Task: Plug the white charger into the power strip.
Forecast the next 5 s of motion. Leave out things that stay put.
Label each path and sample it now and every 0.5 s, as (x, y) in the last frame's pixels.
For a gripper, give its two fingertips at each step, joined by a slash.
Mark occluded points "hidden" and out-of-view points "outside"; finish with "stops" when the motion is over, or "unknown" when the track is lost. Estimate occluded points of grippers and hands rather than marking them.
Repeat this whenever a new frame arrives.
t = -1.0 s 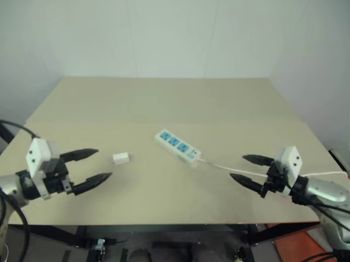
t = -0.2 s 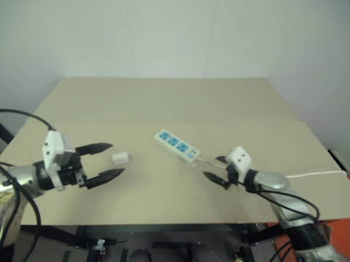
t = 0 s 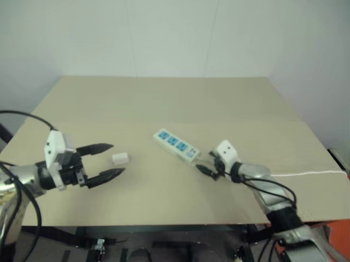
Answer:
white power strip with blue sockets: (178, 146) (180, 144) (168, 171) (170, 170) (169, 171) (168, 172) (162, 174) (161, 176) (160, 177) stops
white charger: (120, 159) (120, 159) (120, 159) (120, 159) (120, 159) (120, 159) (115, 160) (115, 161) (114, 161) (113, 162) (123, 157)
left gripper: (114, 146)/(125, 169) (114, 146)/(125, 169) (115, 147)/(126, 170) (117, 146)/(126, 170) (116, 146)/(125, 170) (116, 146)/(124, 171) (114, 142)/(121, 167) (114, 144)/(122, 163) (113, 149)/(122, 162) (111, 154)/(122, 162) (121, 151)/(129, 159)
right gripper: (208, 153)/(195, 165) (202, 158)/(199, 162) (198, 172)/(194, 182) (193, 166)/(184, 185) (182, 164)/(172, 182) (187, 169)/(177, 187) (178, 169)/(171, 187) (177, 169)/(172, 187) stops

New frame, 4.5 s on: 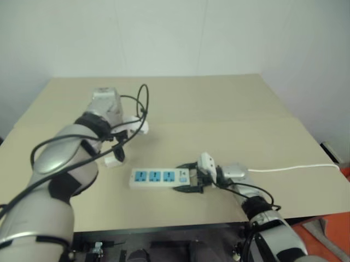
white power strip with blue sockets: (160, 178) (159, 179) (159, 180) (159, 180) (158, 182) (157, 183) (157, 183) (157, 183) (157, 183) (157, 183) (165, 184)
white charger: (113, 162) (123, 157) (133, 152) (153, 138) (162, 158) (168, 172) (167, 179) (167, 179) (166, 180) (166, 181) (174, 181)
left gripper: (111, 154)/(122, 162) (121, 151)/(129, 159) (132, 148)/(136, 156) (157, 135)/(158, 143) (167, 152)/(169, 163) (172, 165)/(175, 177) (172, 174)/(173, 185) (172, 174)/(173, 184) (169, 174)/(171, 187) (166, 137)/(166, 162) (127, 135)/(130, 158)
right gripper: (175, 168)/(172, 188) (175, 168)/(172, 189) (175, 169)/(172, 190) (175, 170)/(172, 191) (175, 171)/(171, 192) (175, 172)/(170, 193) (173, 172)/(170, 193) (173, 173)/(170, 193) (173, 173)/(170, 194) (172, 173)/(169, 194) (193, 172)/(192, 194)

